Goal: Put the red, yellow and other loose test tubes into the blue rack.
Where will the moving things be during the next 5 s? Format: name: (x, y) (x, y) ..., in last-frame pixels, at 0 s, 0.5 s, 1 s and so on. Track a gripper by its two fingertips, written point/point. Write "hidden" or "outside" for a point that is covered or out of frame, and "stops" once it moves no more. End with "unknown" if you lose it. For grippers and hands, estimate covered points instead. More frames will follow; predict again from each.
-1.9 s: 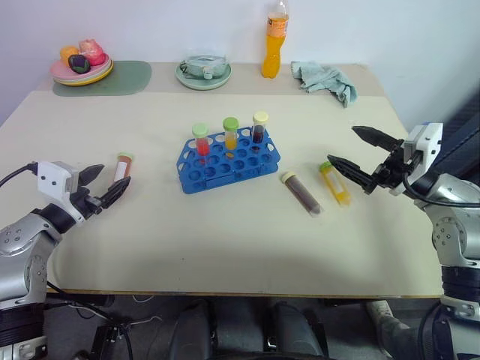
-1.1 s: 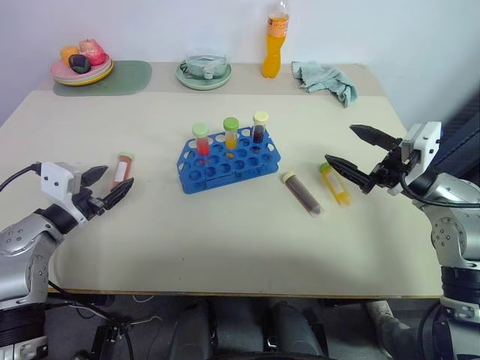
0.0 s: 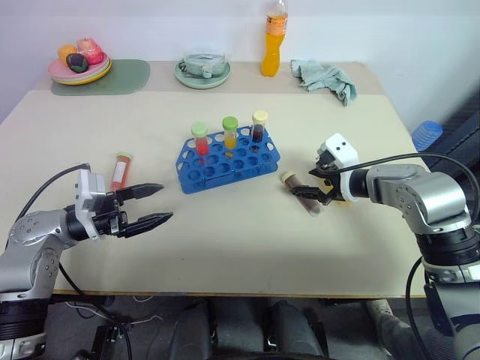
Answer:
dark brown test tube with cream cap: (301, 193) (301, 192) (292, 176) (269, 138) (263, 130) (264, 135) (261, 135) (260, 137) (259, 146) (265, 146) (271, 147)
yellow test tube with green cap: (335, 184) (335, 184) (335, 184) (335, 184) (331, 182) (328, 180) (325, 179) (324, 179) (324, 178) hidden (335, 183)
red test tube with pale green cap: (119, 175) (119, 175) (119, 175) (119, 175) (116, 176) (112, 177) (110, 178) (109, 178) (109, 178) (114, 177) (120, 175)
blue test tube rack: (228, 160) (228, 160) (228, 160) (228, 160) (224, 160) (220, 160) (218, 160) (217, 160) (217, 160) (222, 160) (228, 160)
left gripper: (164, 187)/(173, 214) (175, 197)/(181, 226) (182, 195)/(189, 223) (185, 182)/(194, 207) (177, 178)/(190, 202) (170, 177)/(184, 201) (169, 175)/(184, 200) (169, 174)/(183, 199) (172, 172)/(186, 196) (193, 177)/(204, 202) (228, 177)/(234, 204)
right gripper: (308, 173)/(289, 191) (299, 176)/(287, 189) (289, 163)/(278, 170) (276, 126)/(259, 127) (273, 119)/(255, 117) (274, 123)/(257, 121) (271, 122)/(253, 122) (271, 123)/(251, 127) (277, 127)/(248, 133) (288, 121)/(256, 148) (354, 143)/(324, 157)

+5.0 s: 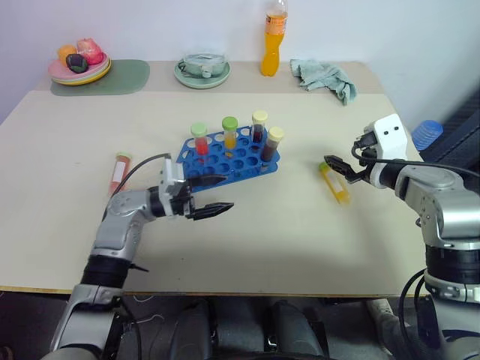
yellow test tube with green cap: (335, 183) (335, 183) (335, 183) (338, 180) (271, 156) (242, 139) (232, 143) (232, 149) (234, 158) (236, 157) (238, 156)
left gripper: (228, 177)/(234, 204) (244, 178)/(250, 203) (245, 181)/(252, 208) (241, 178)/(247, 205) (232, 165)/(241, 190) (181, 170)/(193, 192) (168, 168)/(183, 192) (165, 164)/(183, 186) (150, 154)/(171, 172) (137, 153)/(153, 166) (124, 152)/(136, 161)
right gripper: (354, 143)/(324, 157) (351, 134)/(331, 165) (329, 145)/(312, 178) (334, 165)/(321, 175) (271, 133)/(254, 149) (253, 121)/(233, 124) (240, 126)/(222, 130) (238, 131)/(219, 137) (239, 129)/(218, 148) (251, 130)/(234, 158) (262, 132)/(251, 168)

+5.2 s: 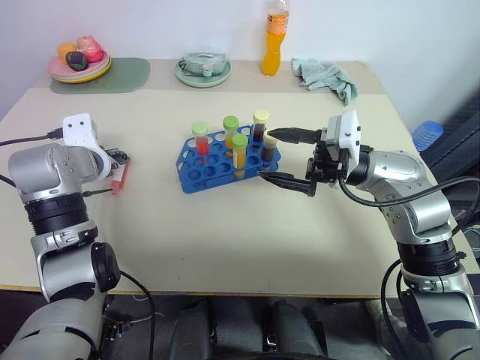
red test tube with pale green cap: (120, 173) (120, 173) (119, 173) (107, 164) (160, 148) (199, 139) (215, 146) (215, 148) (216, 149) (214, 157) (209, 166)
left gripper: (119, 151)/(129, 158) (120, 140)/(133, 154) (122, 161)/(131, 166) (107, 156)/(118, 160) (154, 138)/(171, 142) (193, 128)/(209, 133) (211, 136)/(227, 144) (211, 138)/(226, 146) (213, 139)/(227, 148) (209, 148)/(224, 158) (204, 162)/(222, 169)
right gripper: (267, 133)/(257, 173) (265, 130)/(257, 170) (266, 132)/(256, 173) (273, 136)/(261, 175) (285, 146)/(268, 182) (294, 148)/(272, 182) (298, 145)/(274, 178) (297, 143)/(272, 176) (298, 142)/(273, 175) (298, 143)/(273, 176) (300, 147)/(277, 178)

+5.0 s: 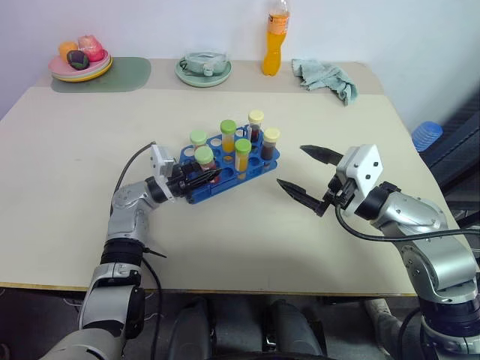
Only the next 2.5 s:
left gripper: (204, 162)/(222, 169) (208, 151)/(230, 175) (211, 155)/(229, 180) (193, 168)/(211, 195) (176, 176)/(195, 203) (173, 181)/(193, 208)
right gripper: (300, 147)/(277, 178) (298, 148)/(275, 180) (303, 151)/(282, 183) (323, 166)/(301, 195) (351, 184)/(328, 209) (368, 183)/(344, 206)

